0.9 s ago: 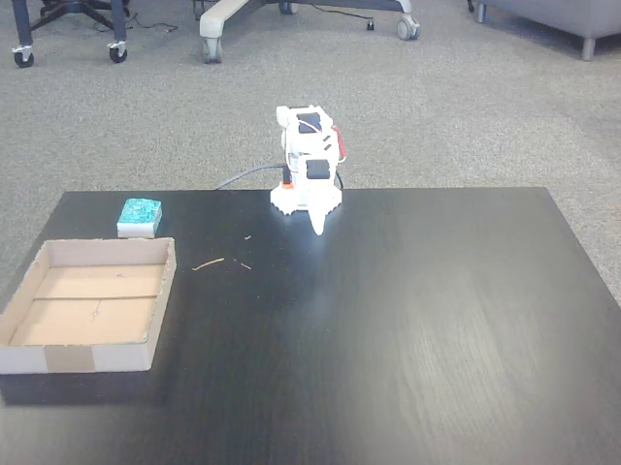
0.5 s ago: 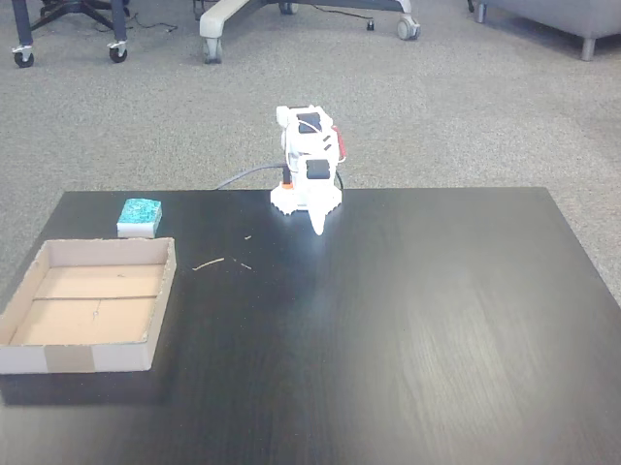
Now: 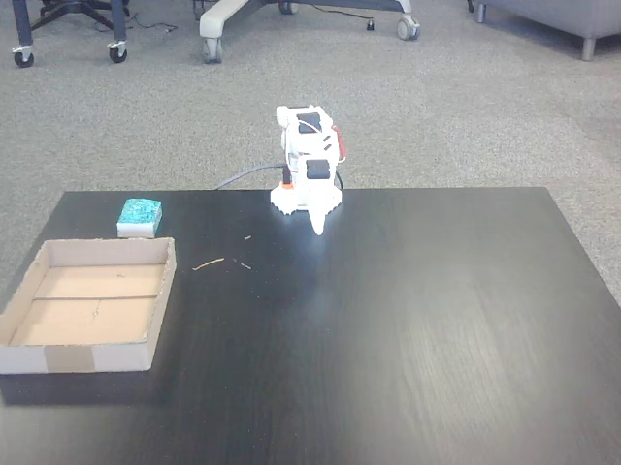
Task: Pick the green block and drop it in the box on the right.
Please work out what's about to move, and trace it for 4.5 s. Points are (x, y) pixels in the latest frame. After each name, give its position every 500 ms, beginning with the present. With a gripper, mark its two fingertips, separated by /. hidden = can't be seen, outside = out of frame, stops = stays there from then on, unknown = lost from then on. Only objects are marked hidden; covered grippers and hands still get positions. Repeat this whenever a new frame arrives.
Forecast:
green and white block: (140, 218) (140, 218) (140, 218) (143, 218) (142, 212) (75, 190) (62, 310) stops
white robot gripper: (318, 231)/(319, 233) (183, 138)/(204, 147) (109, 182)/(183, 200) (116, 228)/(177, 226) (124, 225)/(161, 223) (62, 191)/(99, 208) (65, 214)/(111, 271) (320, 222)/(321, 225) (318, 226)/(319, 229) (316, 231)/(317, 233)

